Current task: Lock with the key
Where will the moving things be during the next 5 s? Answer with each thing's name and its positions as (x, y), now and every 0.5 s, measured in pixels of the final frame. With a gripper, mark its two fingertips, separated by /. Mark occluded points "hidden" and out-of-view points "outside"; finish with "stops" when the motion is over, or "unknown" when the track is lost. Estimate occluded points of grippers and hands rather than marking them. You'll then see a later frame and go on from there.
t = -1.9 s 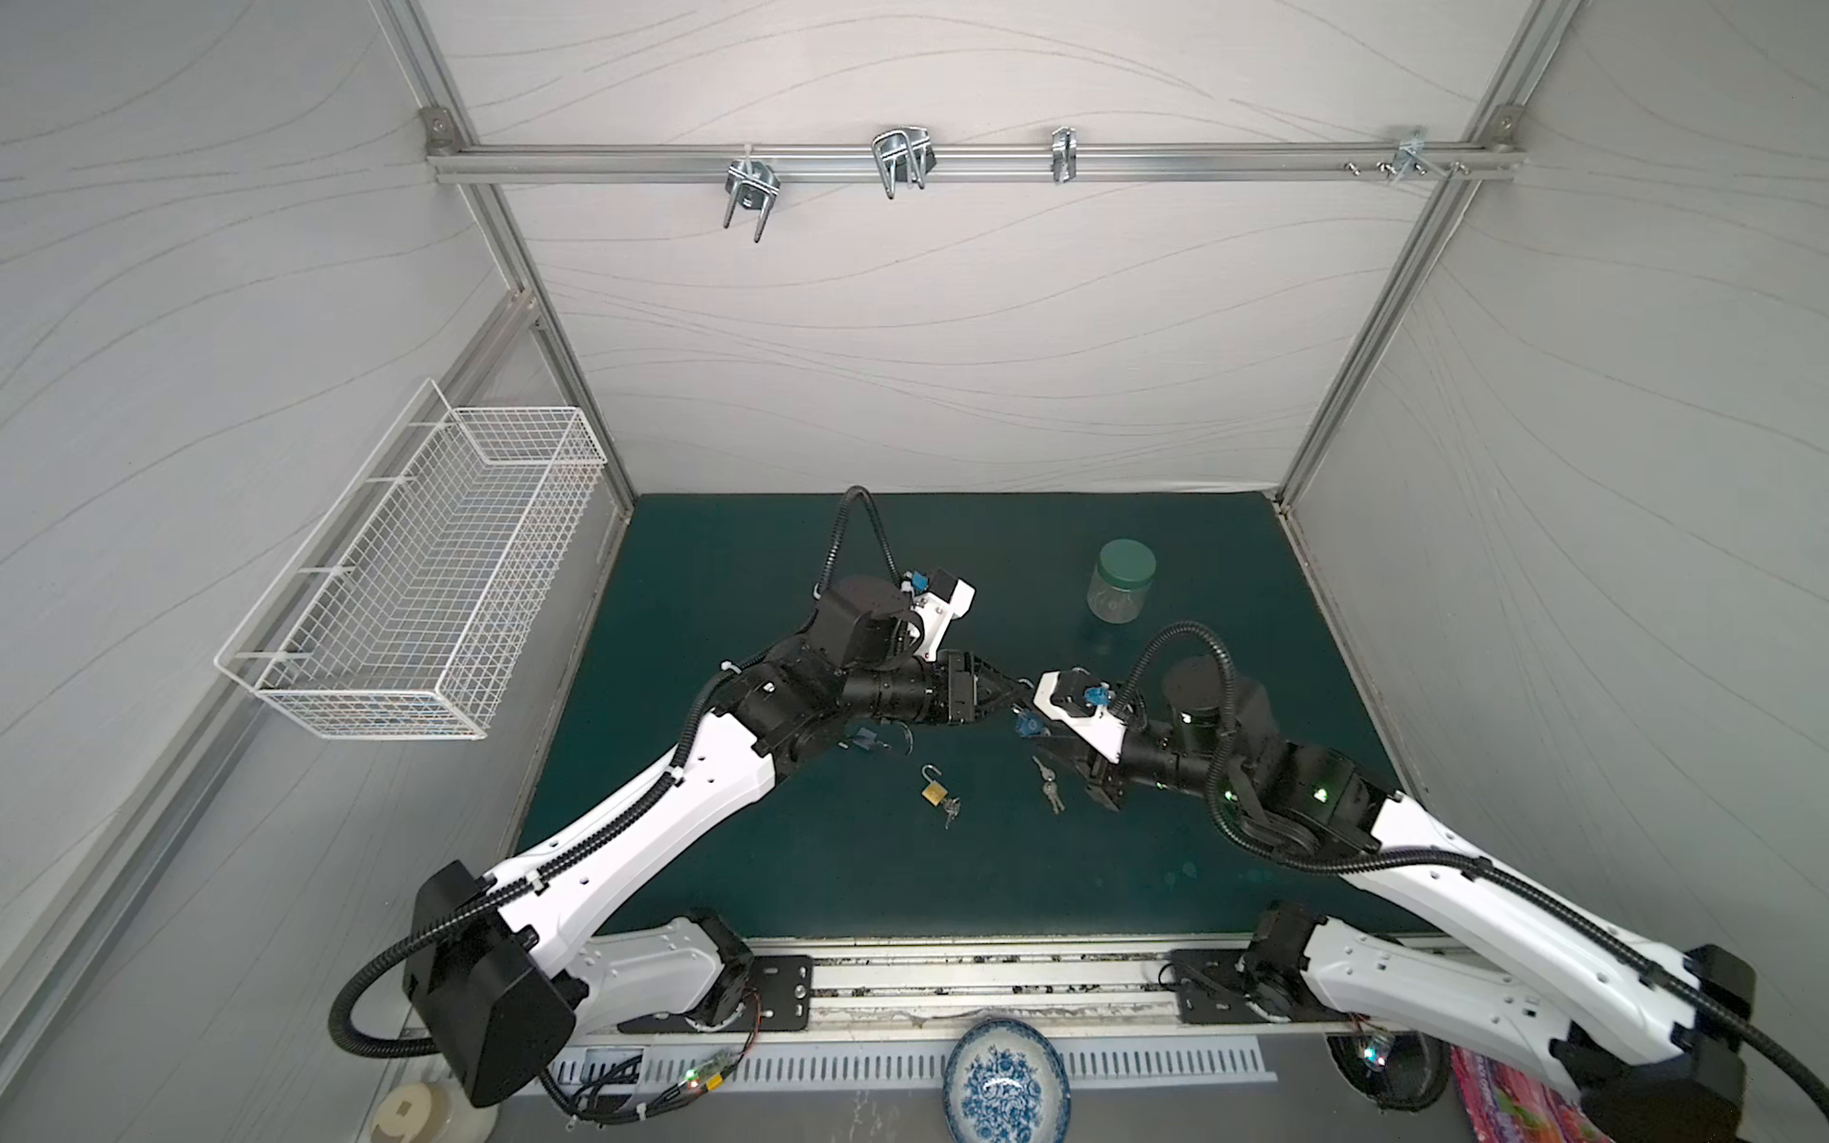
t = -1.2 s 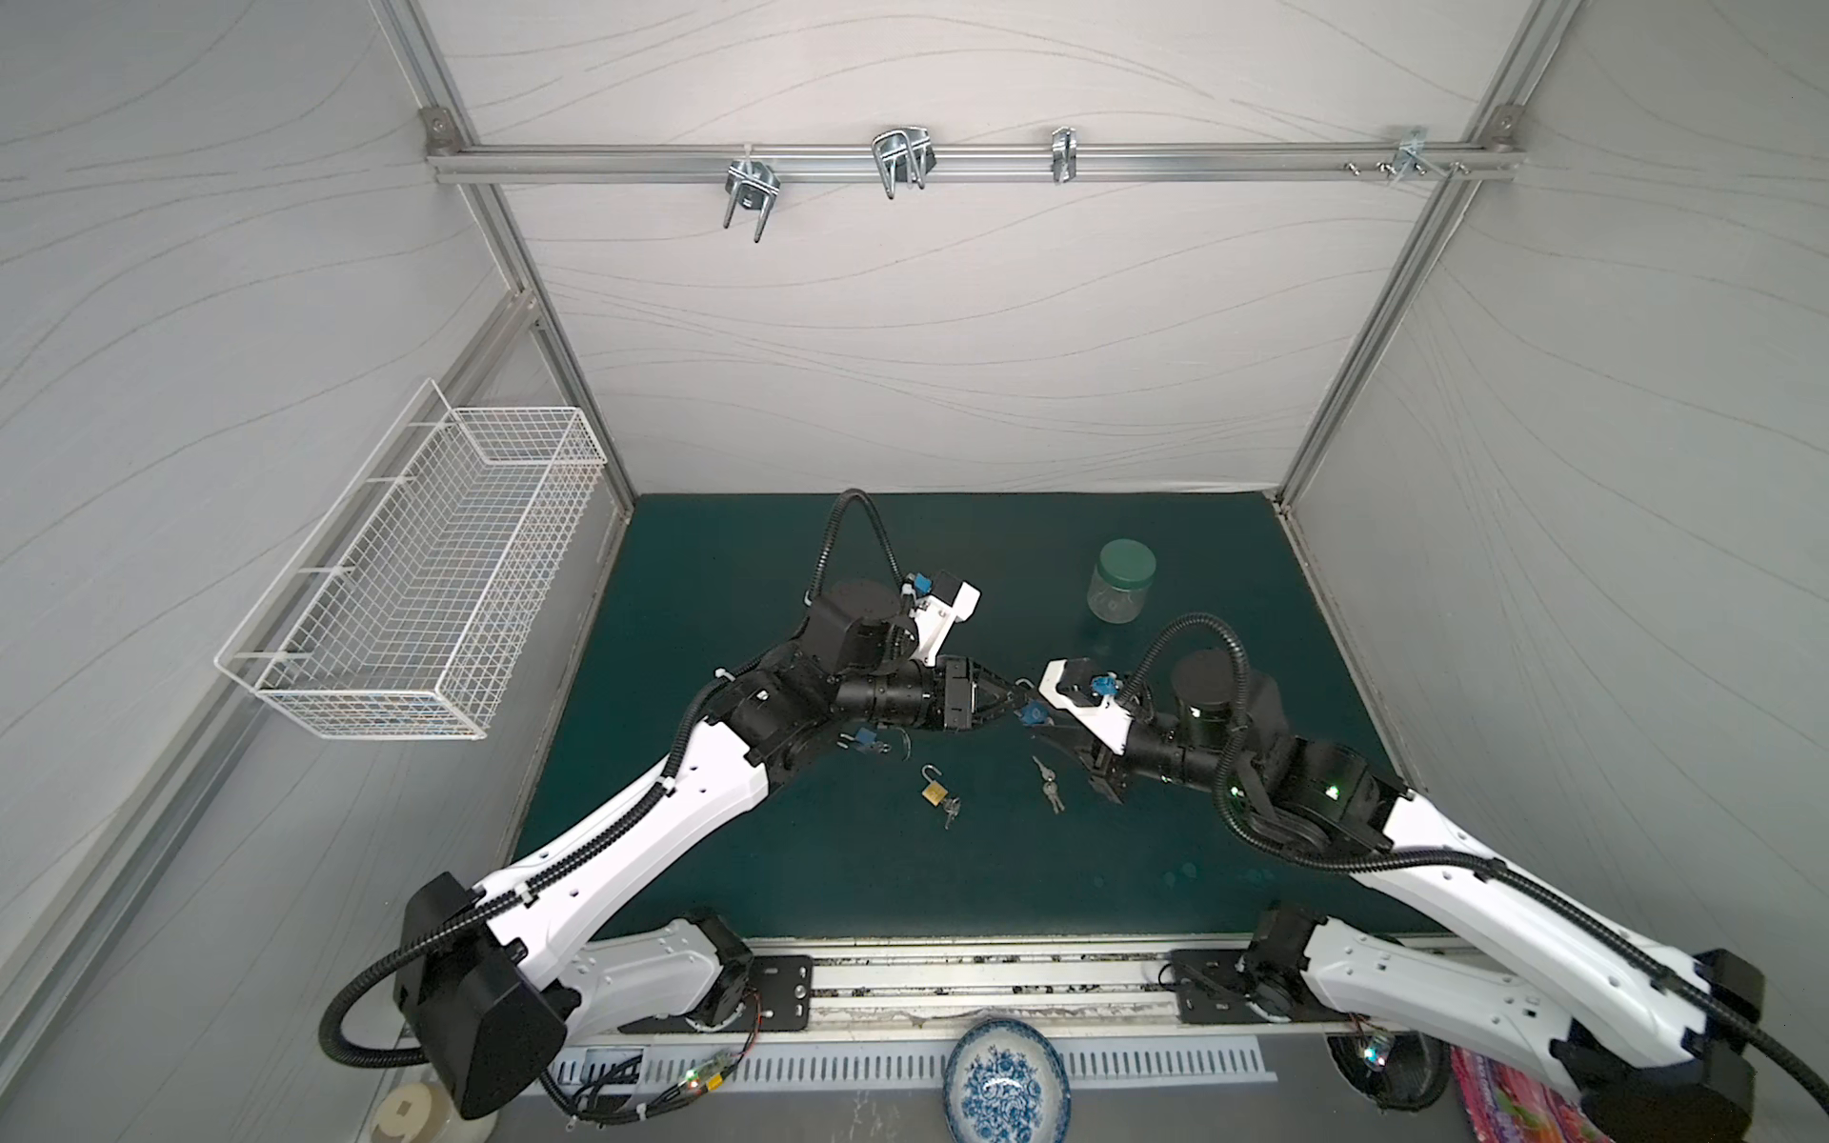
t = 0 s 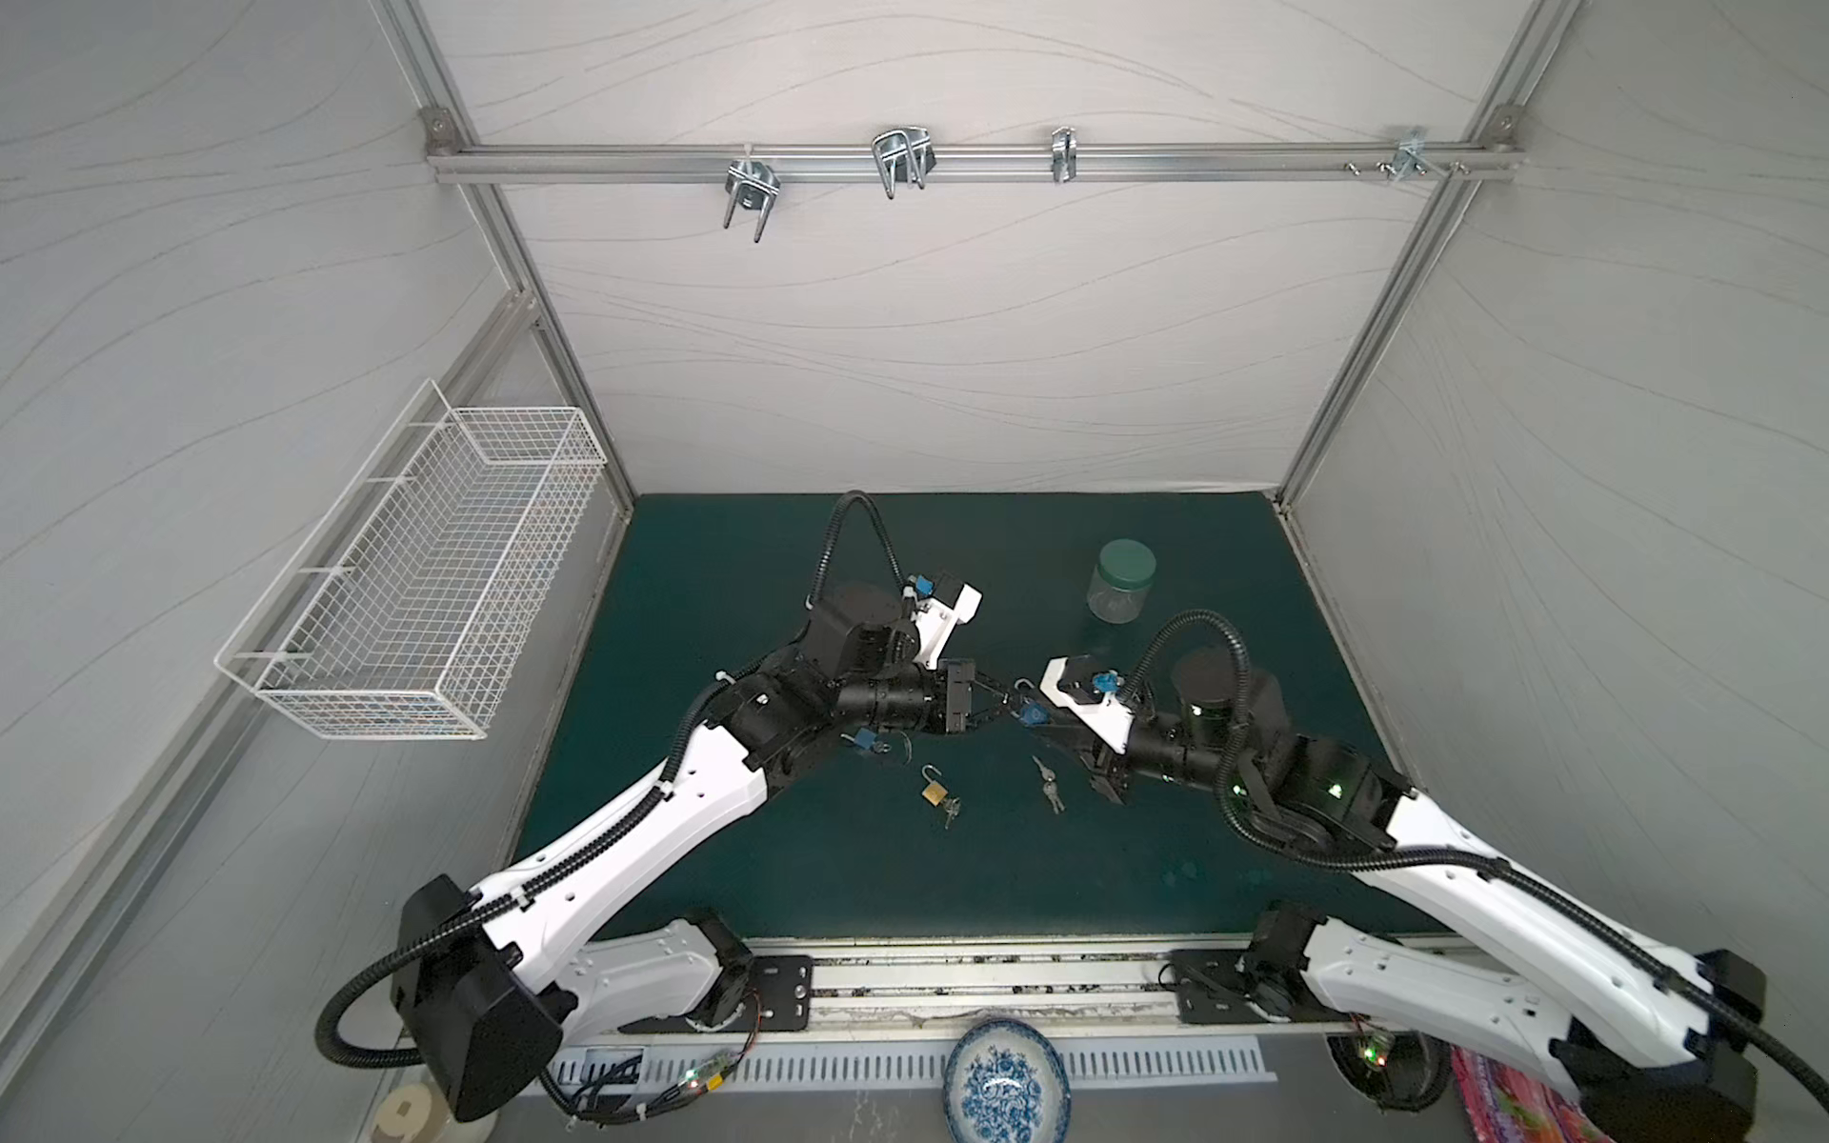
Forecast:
blue padlock: (1026, 709) (1021, 684) (1020, 654) stops
small silver keys on ring: hidden (1046, 694) (1046, 673) stops
left gripper: (1017, 697)/(1015, 706) (1011, 675)/(1008, 683) (1009, 645)/(1006, 654) stops
right gripper: (1034, 709)/(1029, 726) (1066, 679)/(1054, 696) (1072, 640)/(1060, 694) (1045, 637)/(1041, 668) (1035, 643)/(1032, 663) stops

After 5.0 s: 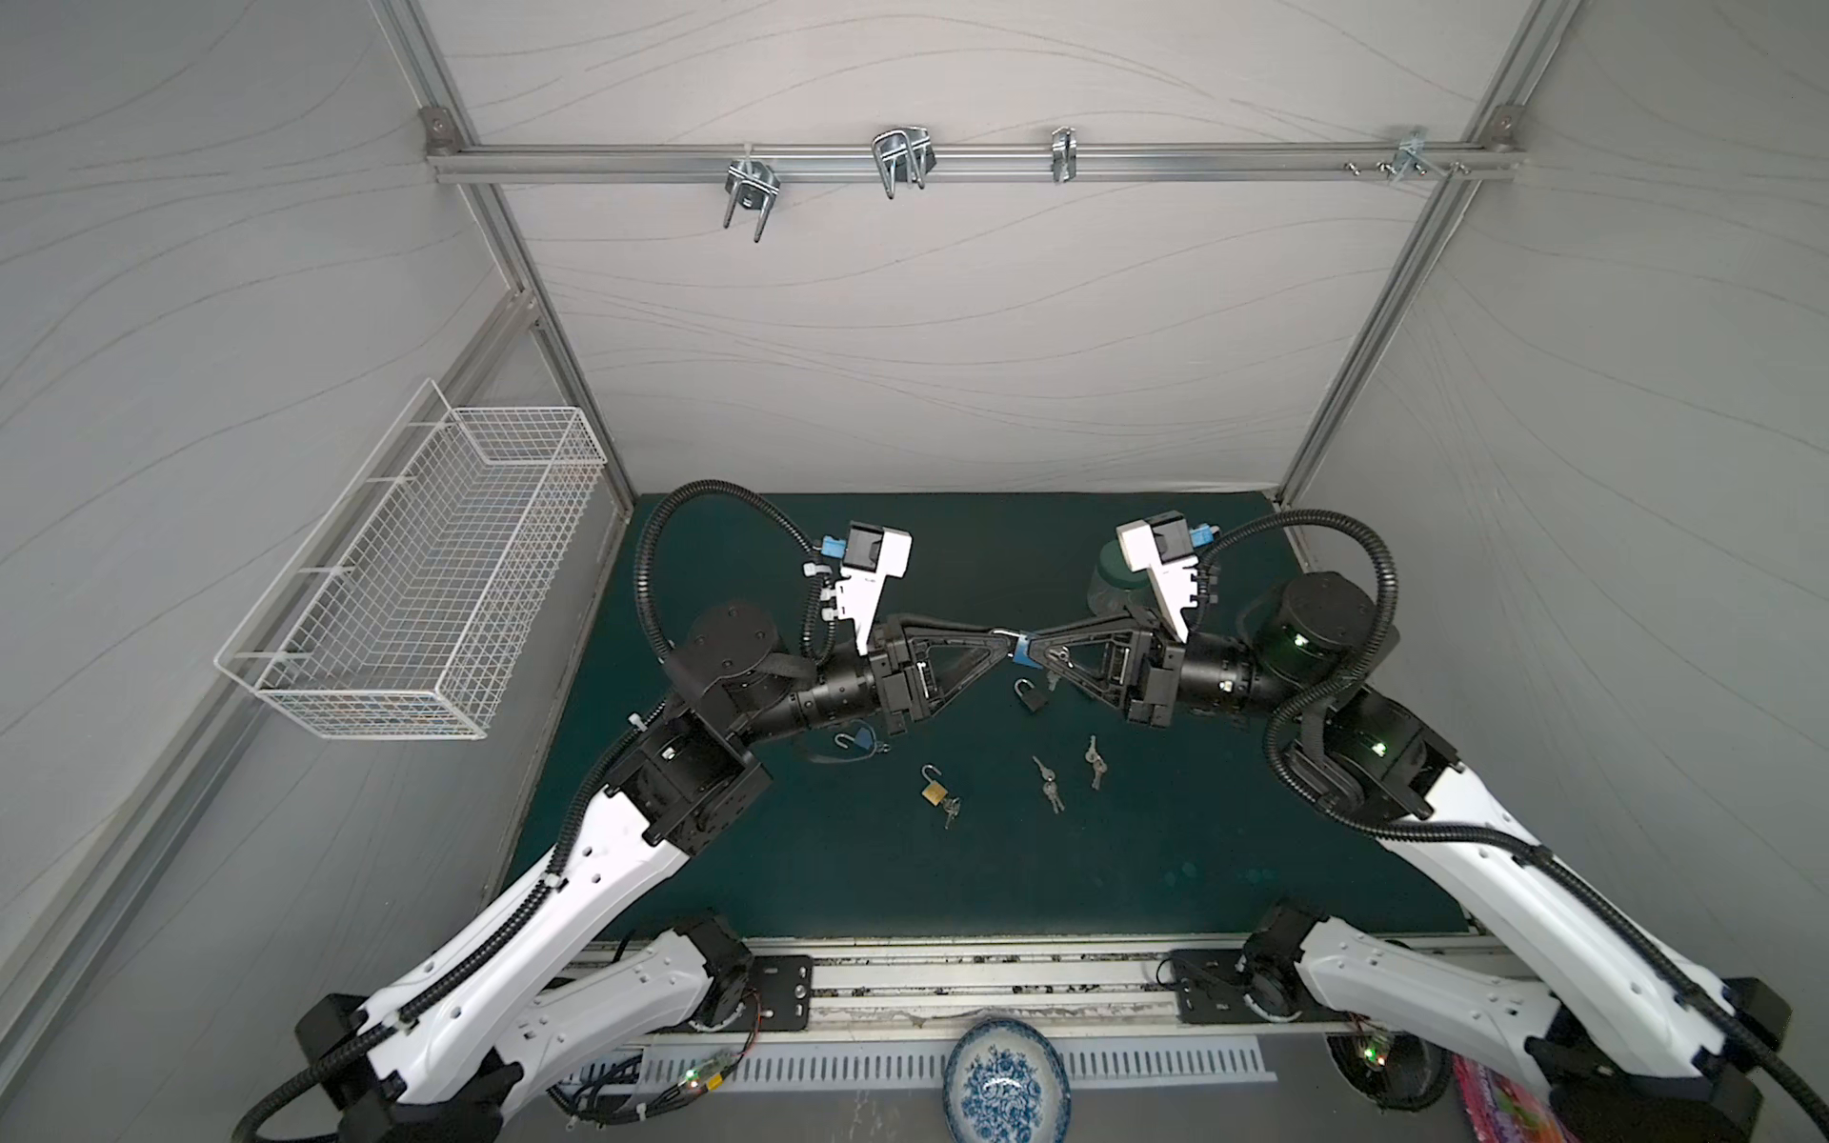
blue padlock: (1020, 649) (1041, 662) (1043, 674) (1045, 676) (1048, 677) (1051, 677) (1052, 683) (1045, 682) (1038, 681) (1033, 679) (1021, 670)
small silver keys on ring: (1055, 669) (1078, 680) (1080, 689) (1082, 691) (1085, 692) (1089, 694) (1086, 702) stops
left gripper: (1015, 637)/(1012, 649) (1002, 655)/(1002, 666) (1021, 672)/(1021, 683) (1025, 672)/(1025, 683) (1032, 672)/(1032, 683) (1042, 672)/(1042, 683) (1043, 672)/(1040, 683) (1034, 670)/(1031, 682) (1025, 669)/(1022, 681) (1019, 667)/(1016, 679) (1007, 658)/(1004, 670)
right gripper: (1026, 640)/(1026, 657) (1049, 653)/(1049, 671) (1049, 666)/(1049, 683) (1051, 668)/(1051, 685) (1054, 669)/(1054, 686) (1057, 669)/(1057, 686) (1060, 677)/(1057, 694) (1064, 682)/(1056, 705) (1067, 686)/(1055, 717) (1061, 696)/(1051, 718) (1062, 706)/(1058, 716)

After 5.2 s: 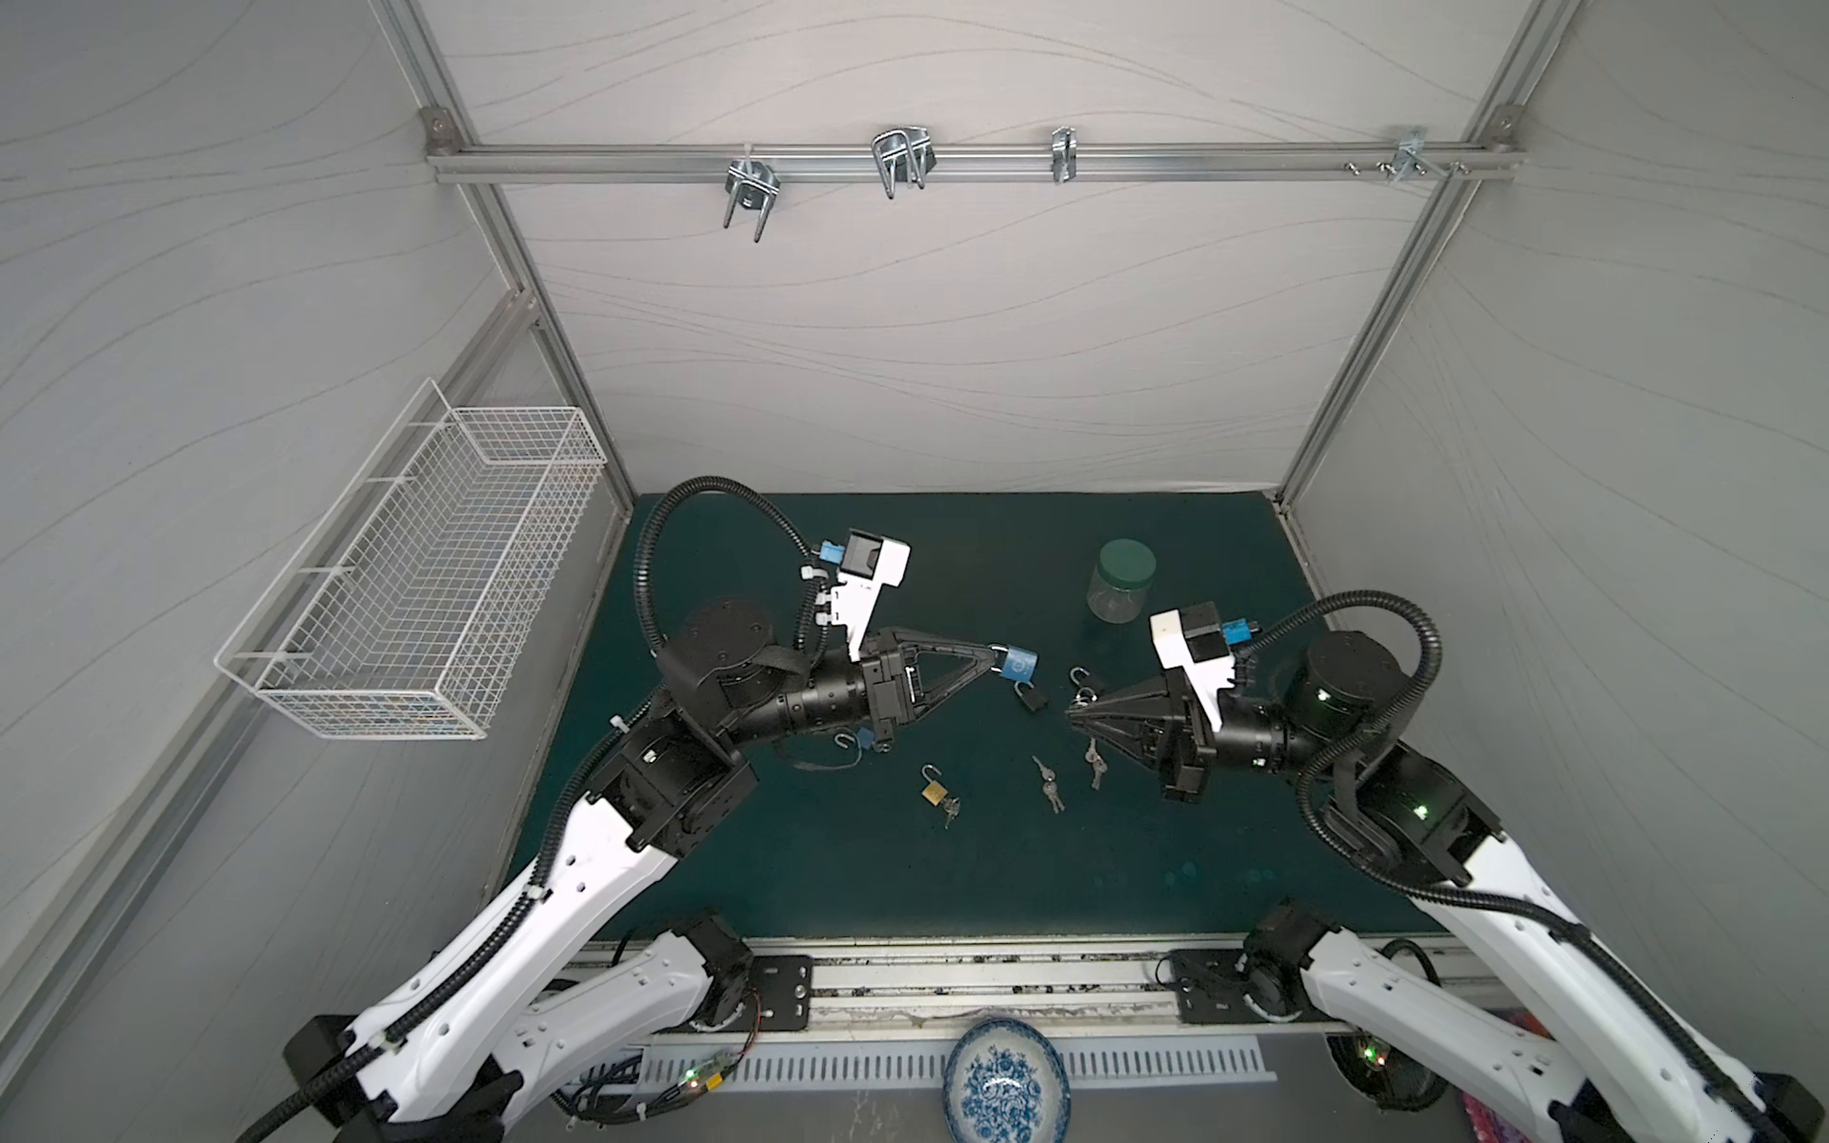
blue padlock: (1012, 663) (952, 684) (906, 727) (883, 738) (874, 735) (878, 736) (906, 733) (947, 738) (989, 743) (989, 741) (993, 721)
small silver keys on ring: (1077, 717) (1044, 751) hidden hidden hidden hidden (1006, 806) stops
left gripper: (997, 652)/(994, 663) (943, 675)/(940, 687) (897, 718)/(895, 728) (874, 731)/(871, 740) (866, 730)/(863, 738) (869, 730)/(866, 739) (897, 723)/(894, 735) (937, 726)/(934, 737) (977, 729)/(974, 740) (977, 729)/(974, 740) (954, 700)/(953, 728)
right gripper: (1069, 709)/(1066, 717) (1040, 749)/(1040, 758) (1051, 802)/(1055, 808) (1026, 817)/(1032, 823) (996, 813)/(1003, 819) (994, 801)/(1006, 812) (994, 738)/(1022, 783) (991, 740)/(1014, 785) (989, 743)/(1006, 786) (989, 738)/(996, 762) (997, 716)/(997, 732)

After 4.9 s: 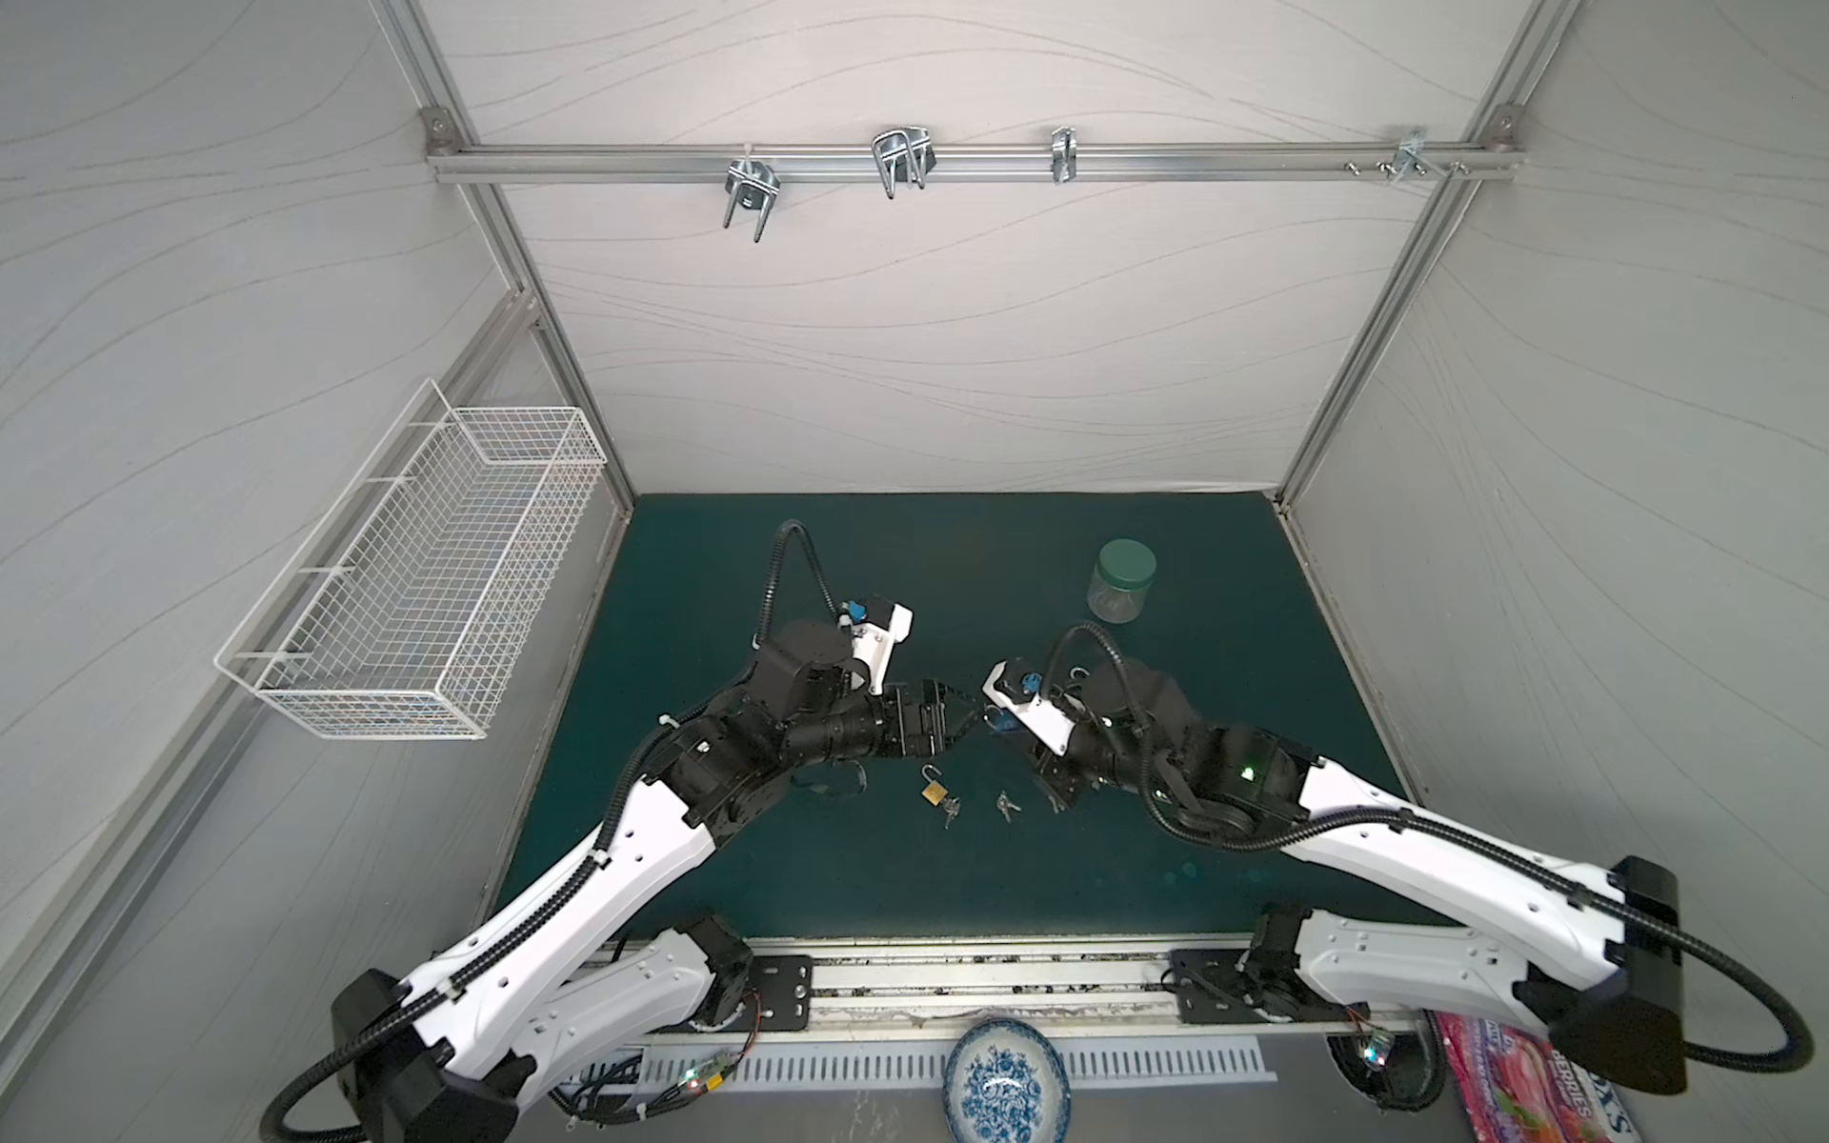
brass padlock with keys: (937, 794) (937, 794) (937, 794) (937, 794) (937, 794) (937, 794) (937, 794) (906, 814) stops
left gripper: (972, 694)/(969, 723) (886, 720)/(889, 746) (880, 734)/(883, 754) (872, 738)/(875, 761) (852, 734)/(856, 757) (825, 724)/(830, 747) (809, 717)/(814, 740) (803, 717)/(809, 740) (789, 714)/(783, 743) (780, 714)/(769, 763) (777, 712)/(769, 760)
right gripper: (1000, 714)/(1000, 732) (986, 720)/(986, 734) (972, 709)/(986, 726) (970, 707)/(988, 726) (957, 724)/(978, 748) (937, 754)/(961, 785) (926, 763)/(952, 800) (897, 803)/(923, 834) (872, 749)/(900, 774) (855, 729)/(872, 754) (855, 734)/(863, 754)

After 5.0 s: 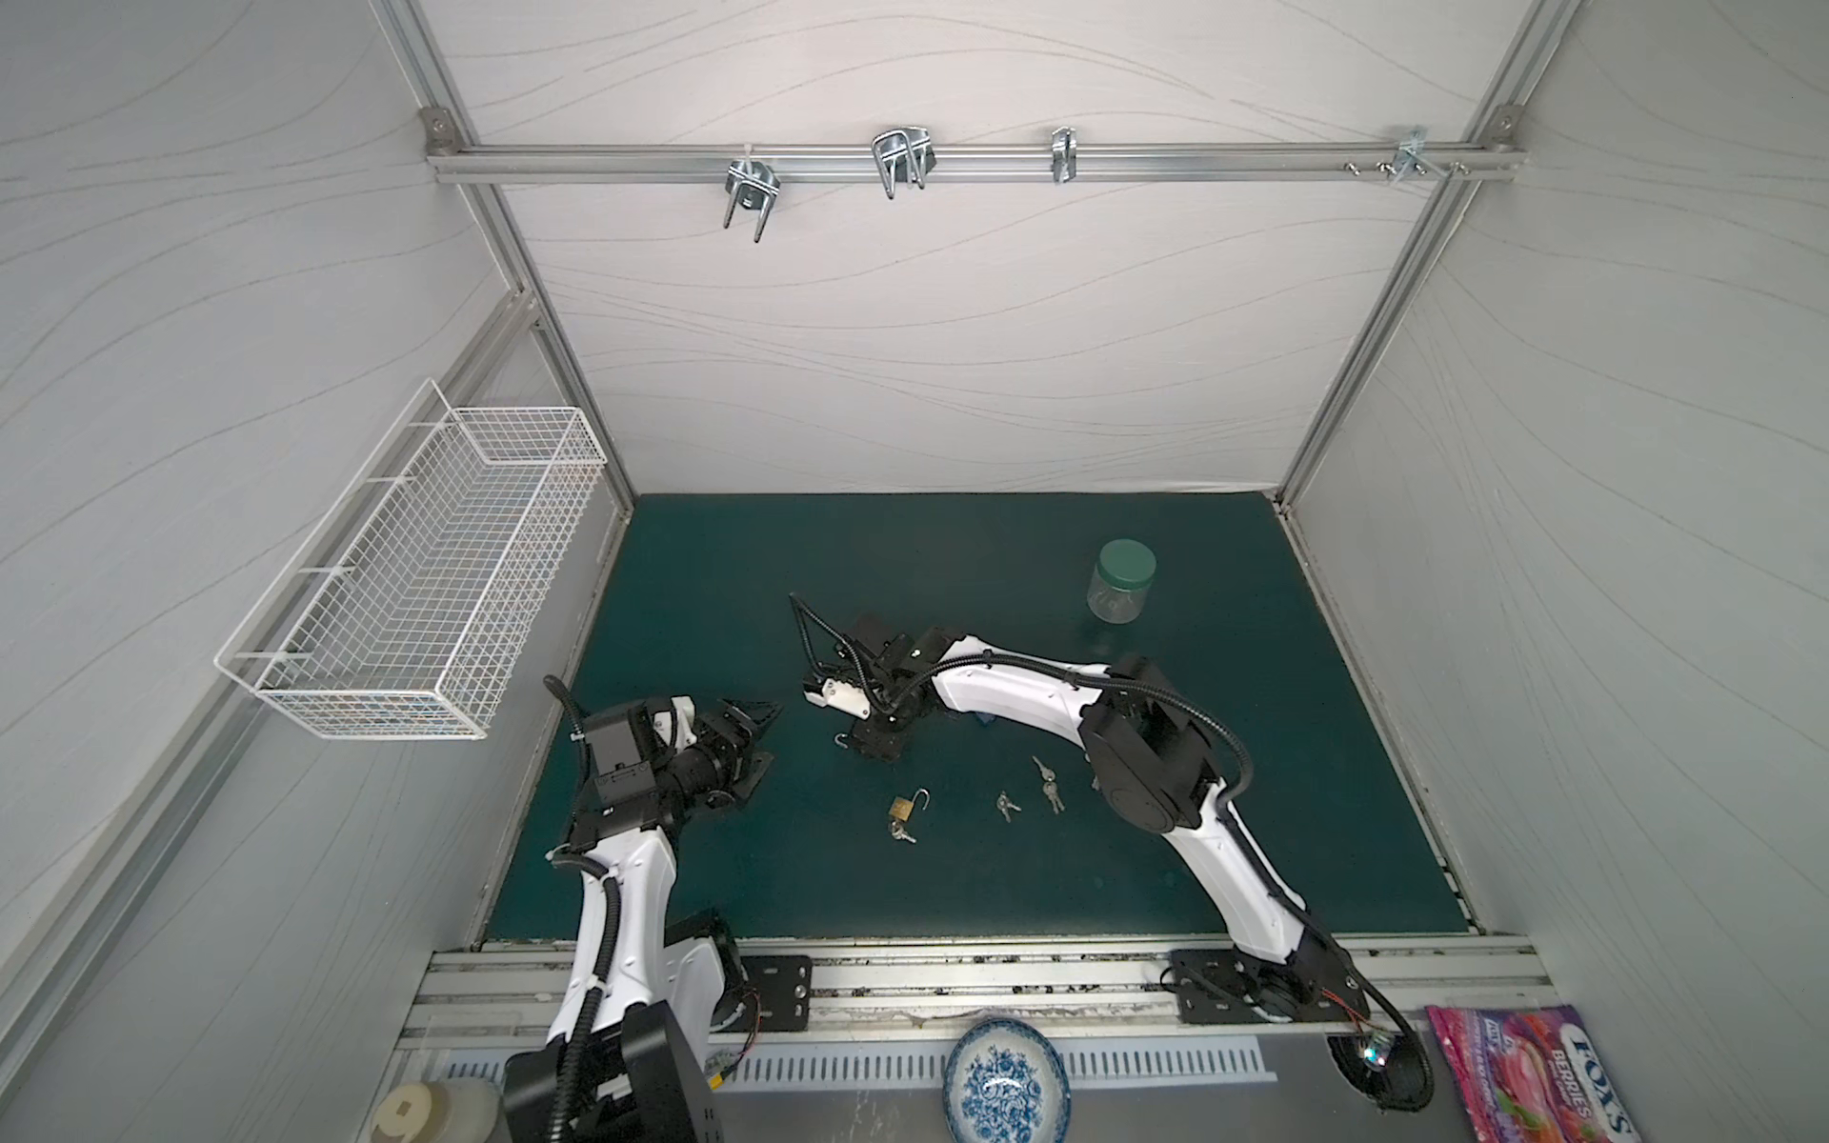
blue padlock with keys: (863, 740) (863, 740) (880, 743) (934, 737) (943, 732) (943, 732) (948, 722) (949, 718) (957, 701) (972, 672) (979, 654)
left gripper: (777, 712)/(769, 760) (777, 709)/(772, 757) (786, 703)/(774, 749) (886, 686)/(874, 726) (932, 694)/(920, 729) (932, 697)/(918, 729) (939, 688)/(926, 717) (940, 702)/(936, 714) (946, 688)/(943, 697) (955, 655)/(953, 664) (962, 640)/(959, 648)
right gripper: (855, 734)/(863, 754) (857, 734)/(860, 749) (877, 737)/(880, 752) (937, 732)/(937, 746) (949, 726)/(949, 740) (949, 726)/(949, 740) (953, 717)/(953, 731) (957, 714)/(955, 729) (983, 690)/(975, 721) (1026, 651)/(1008, 701) (1009, 643)/(994, 688)

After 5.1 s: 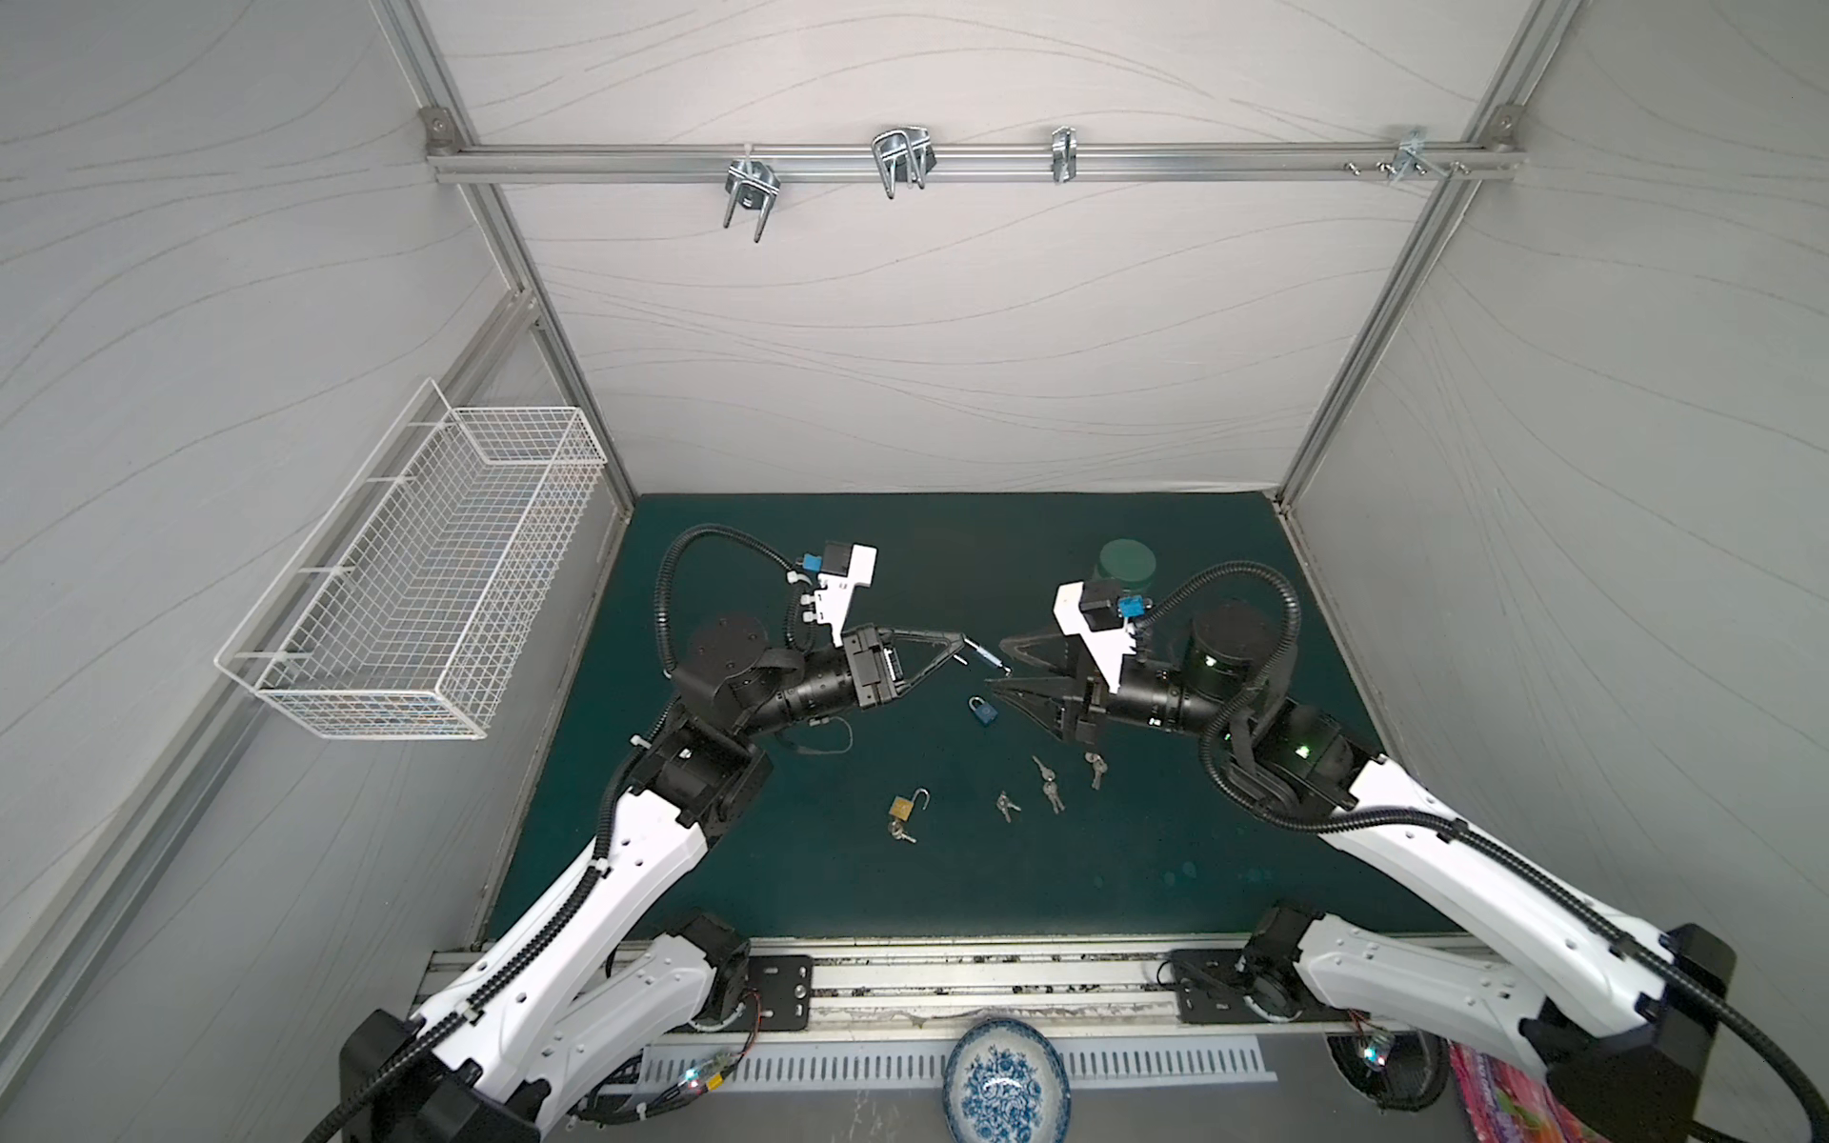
blue padlock with keys: (980, 652) (979, 648) (978, 645) (979, 641) (982, 636) (984, 633) (989, 632) (1005, 632) (1009, 629) (986, 663) (988, 660)
left gripper: (963, 637)/(960, 646) (964, 632)/(961, 640) (965, 626)/(962, 635) (968, 620)/(965, 629) (973, 612)/(970, 623) (976, 606)/(973, 618) (982, 605)/(979, 617) (1003, 611)/(1000, 622) (1008, 606)/(1005, 617) (980, 643)/(977, 651) (980, 640)/(977, 649)
right gripper: (1003, 643)/(989, 686) (999, 643)/(989, 676) (994, 643)/(989, 666) (992, 641)/(989, 658) (994, 636)/(991, 653) (996, 631)/(993, 648) (1001, 627)/(998, 644) (1016, 628)/(1013, 645) (1031, 617)/(1026, 638) (1057, 631)/(1043, 672) (1029, 655)/(1012, 703)

